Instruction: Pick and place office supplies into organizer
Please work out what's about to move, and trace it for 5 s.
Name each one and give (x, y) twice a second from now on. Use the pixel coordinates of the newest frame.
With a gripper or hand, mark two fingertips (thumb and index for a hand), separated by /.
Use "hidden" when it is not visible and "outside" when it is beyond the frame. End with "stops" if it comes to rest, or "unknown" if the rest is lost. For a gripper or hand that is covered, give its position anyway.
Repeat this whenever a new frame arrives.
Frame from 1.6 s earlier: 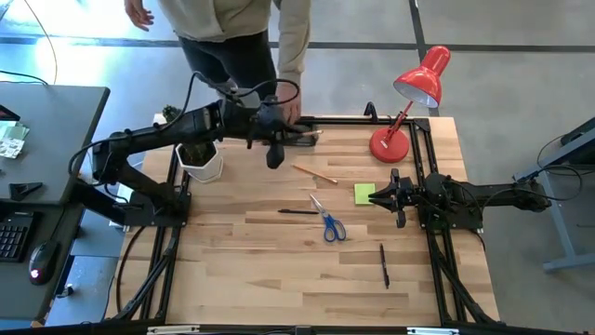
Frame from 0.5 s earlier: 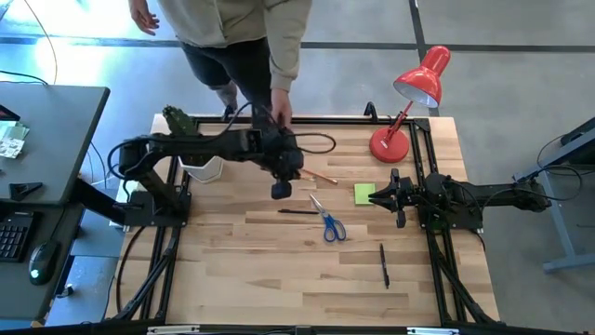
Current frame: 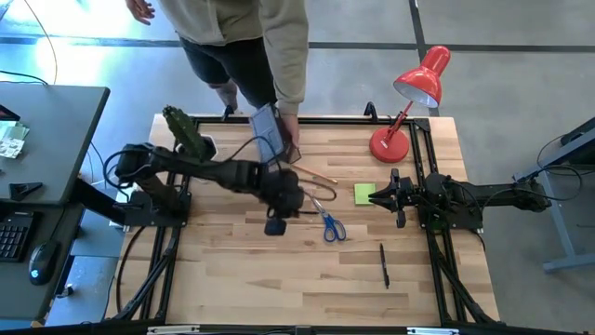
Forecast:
orange pencil: (288, 208) (284, 230) (281, 246) (281, 249) (281, 249) (281, 249) (281, 249) (282, 247) (287, 237) (290, 227) (289, 221)
black desk organizer: (275, 137) (304, 135) (322, 132) (315, 129) stops
blue eraser: hidden hidden (275, 152) (275, 152) (276, 153) (284, 167) (292, 183) (291, 183) (290, 183) (289, 181) hidden
hand (beige sleeve) on the left: (152, 6)/(150, 24) (154, 15)/(153, 31) (157, 21)/(156, 37) (161, 23)/(161, 39) (158, 20)/(158, 36) (160, 11)/(161, 24) (165, 5)/(165, 16) (168, 9)/(166, 22) (170, 12)/(168, 25) (173, 14)/(171, 25) (172, 17)/(170, 28)
hand (beige sleeve) on the right: (284, 136)/(294, 148) (296, 126)/(301, 140) (305, 118)/(305, 133) (299, 115)/(296, 129) (273, 134)/(276, 148) (257, 156)/(268, 170) (252, 172)/(269, 186) (255, 177)/(271, 192) (282, 179)/(292, 187) (296, 173)/(309, 184) (289, 165)/(304, 178)
robot's left gripper: (299, 213)/(299, 214) (293, 238)/(293, 240) (302, 248)/(302, 250) (303, 246)/(301, 252) (299, 236)/(294, 253) (285, 233)/(280, 246) (289, 241)/(286, 250) (288, 252)/(285, 259) (290, 244)/(287, 252) (294, 228)/(292, 235) (291, 238)/(289, 245)

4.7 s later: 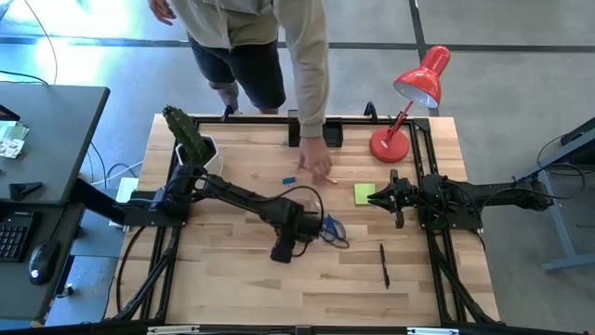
orange pencil: (290, 223) (289, 221) (287, 218) (285, 215) (285, 215) (285, 215) (286, 215) (288, 215) (290, 216) (305, 211) (322, 207)
orange pencil: (315, 173) (319, 171) (323, 169) (326, 167) stops
hand (beige sleeve) on the left: (174, 15)/(172, 25) (171, 18)/(170, 29) (169, 20)/(167, 33) (166, 23)/(165, 36) (168, 10)/(165, 22) (170, 10)/(168, 22) (172, 12)/(170, 25) (174, 12)/(171, 23) (175, 11)/(173, 21) (177, 17)/(177, 27) (172, 31)/(172, 42)
hand (beige sleeve) on the right: (298, 170)/(314, 182) (284, 162)/(300, 176) (269, 154)/(285, 169) (255, 145)/(271, 163) (286, 165)/(303, 179) (294, 165)/(308, 182) (284, 161)/(296, 179) (275, 164)/(288, 179) (265, 167)/(280, 179) (238, 127)/(244, 137) (236, 67)/(237, 80)
robot's left gripper: (292, 234)/(290, 241) (292, 238)/(290, 245) (297, 227)/(296, 234) (299, 213)/(298, 220) (299, 216)/(297, 222) (297, 219)/(296, 223) (297, 221)/(296, 221) (296, 220)/(296, 222) (302, 219)/(302, 220) (311, 211)/(311, 213) (332, 209)/(332, 210)

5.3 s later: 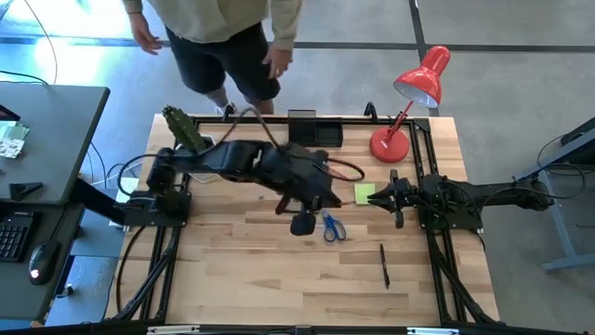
orange pencil: (329, 206) (327, 196) (324, 187) (324, 187) (320, 193) (308, 208) (295, 215) (290, 216) stops
hand (beige sleeve) on the left: (160, 44)/(157, 54) (154, 31)/(153, 42) (149, 19)/(149, 30) outside outside (209, 15)/(204, 22) (202, 22)/(197, 30) (217, 29)/(210, 37) (242, 27)/(235, 35) (250, 22)/(245, 29) (236, 24)/(232, 30)
hand (beige sleeve) on the right: (263, 62)/(271, 78) (257, 39)/(263, 53) (251, 15)/(256, 27) outside outside outside outside (274, 0)/(276, 6) outside (345, 0)/(347, 6) (320, 4)/(324, 12)
robot's left gripper: (338, 203)/(338, 205) (332, 183)/(332, 185) (327, 181)/(326, 183) (327, 182)/(326, 184) (327, 182)/(326, 184) (318, 208)/(317, 210) (308, 225)/(308, 226) (301, 219)/(300, 227) (300, 194)/(300, 208) (254, 186)/(253, 194) (235, 190)/(234, 197)

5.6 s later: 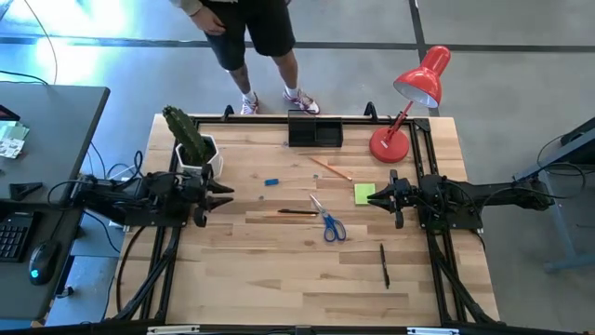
hand (beige sleeve) on the left: (224, 28)/(218, 35) (221, 31)/(214, 39) (240, 27)/(233, 36) (268, 22)/(264, 30) (263, 22)/(259, 30) (241, 23)/(238, 31) (227, 23)/(224, 32) outside outside (255, 8)/(246, 18) (226, 21)/(223, 31)
hand (beige sleeve) on the right: (284, 0)/(287, 4) (294, 2)/(298, 11) outside outside outside (329, 4)/(332, 14) (320, 4)/(324, 13) stops
robot's left gripper: (234, 192)/(234, 199) (234, 197)/(233, 204) (235, 198)/(234, 205) (235, 198)/(234, 205) (235, 204)/(234, 205) stops

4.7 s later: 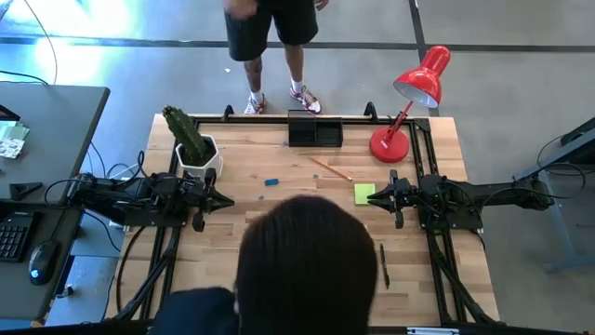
black pen: hidden hidden hidden hidden (299, 211) (292, 122) hidden hidden hidden hidden hidden
hand (beige sleeve) on the left: (255, 8)/(246, 18) (234, 23)/(231, 33) (259, 45)/(255, 54) (278, 141)/(270, 154) (285, 199)/(286, 210) (285, 111)/(283, 121) (267, 19)/(259, 26) outside outside outside outside
hand (dark sleeve) on the left: outside outside outside outside (237, 199)/(232, 186) (236, 200)/(236, 188) (235, 203)/(240, 192) (236, 205)/(243, 194) (238, 206)/(246, 195) (239, 208)/(240, 195) outside

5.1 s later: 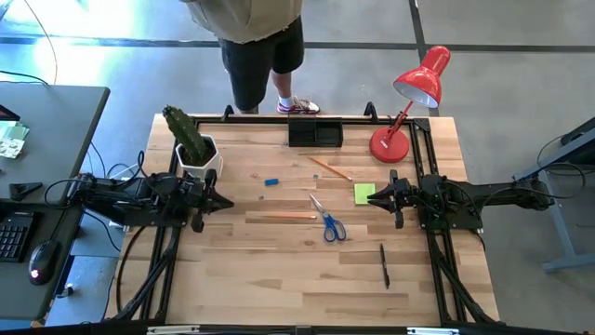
black pen: hidden hidden hidden hidden hidden hidden (258, 152) (244, 190) (232, 211) (229, 212) (227, 212)
hand (beige sleeve) on the left: outside outside outside outside outside (310, 4)/(300, 15) (263, 109)/(256, 118) (245, 167)/(239, 175) (262, 145)/(256, 158) (283, 113)/(284, 129) (291, 97)/(292, 111)

